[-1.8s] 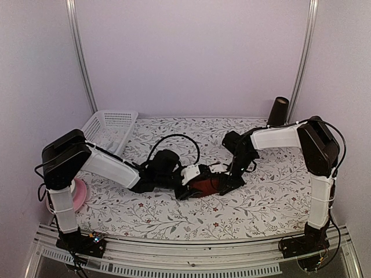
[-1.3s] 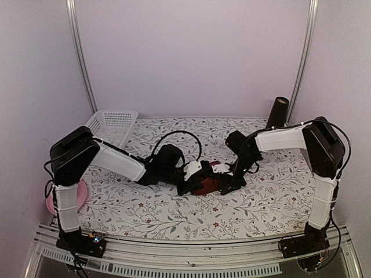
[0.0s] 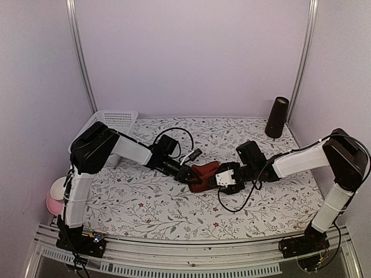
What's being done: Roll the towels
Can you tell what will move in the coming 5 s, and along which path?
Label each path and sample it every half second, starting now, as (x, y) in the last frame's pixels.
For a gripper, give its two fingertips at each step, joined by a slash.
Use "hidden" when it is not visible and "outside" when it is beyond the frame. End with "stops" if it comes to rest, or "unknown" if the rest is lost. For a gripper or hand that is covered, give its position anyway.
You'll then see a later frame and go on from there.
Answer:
robot's left gripper: (200, 182)/(200, 182) (200, 182)/(200, 182) (199, 181)/(200, 182) (187, 164)/(193, 174) (197, 170)/(203, 189) (200, 178)/(205, 189) (201, 182)/(203, 184) (199, 183)/(202, 184) (202, 182)/(205, 182) (203, 181)/(206, 180) (201, 179)/(209, 178)
robot's right gripper: (219, 191)/(216, 173) (219, 192)/(216, 174) (215, 182)/(214, 175) (216, 184)/(215, 180) (218, 187)/(216, 182) (218, 187)/(216, 182) (222, 188)/(218, 176) (230, 166)/(229, 153) (225, 186)/(221, 171) (221, 184)/(218, 170) (216, 183)/(214, 170)

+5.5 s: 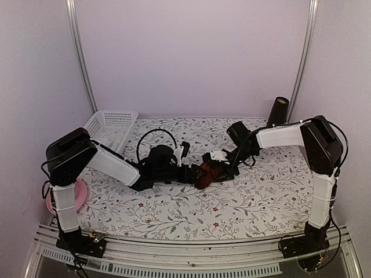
dark red towel: (208, 175) (208, 175) (208, 175) (207, 176) (206, 175) (186, 149) (152, 129) (125, 127) (113, 134) (101, 141) (102, 143)
robot's left gripper: (192, 171)/(206, 173) (190, 170)/(205, 172) (197, 170)/(209, 172) (199, 174)/(206, 175) (201, 174)/(202, 174) (184, 155)/(185, 155) (144, 128)/(145, 128) (112, 124)/(113, 123) (102, 132)/(103, 131) (98, 143)/(99, 142) (98, 146)/(99, 146)
robot's right gripper: (215, 182)/(213, 169) (216, 182)/(213, 169) (216, 182)/(213, 170) (216, 182)/(213, 169) (217, 182)/(214, 167) (227, 148)/(230, 129) (225, 154)/(229, 138) (220, 167)/(222, 150) (219, 170)/(221, 153) (219, 171)/(220, 155) (219, 173)/(220, 157)

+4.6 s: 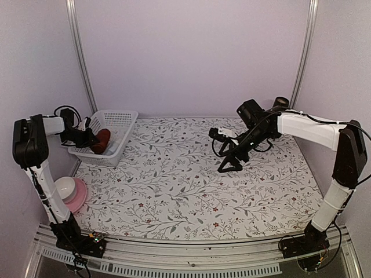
dark red towel: (101, 141) (102, 144) (102, 144) (104, 147) (103, 148) (102, 148) stops
robot's left gripper: (97, 143)/(98, 142) (98, 146)/(100, 146) (100, 148)/(101, 147) (101, 151)/(102, 149) (92, 147)/(98, 143) (98, 140)/(107, 137) (104, 143)/(113, 143) (102, 145)/(112, 145) (100, 148)/(109, 148) (102, 149)/(105, 149) (102, 152)/(105, 152)

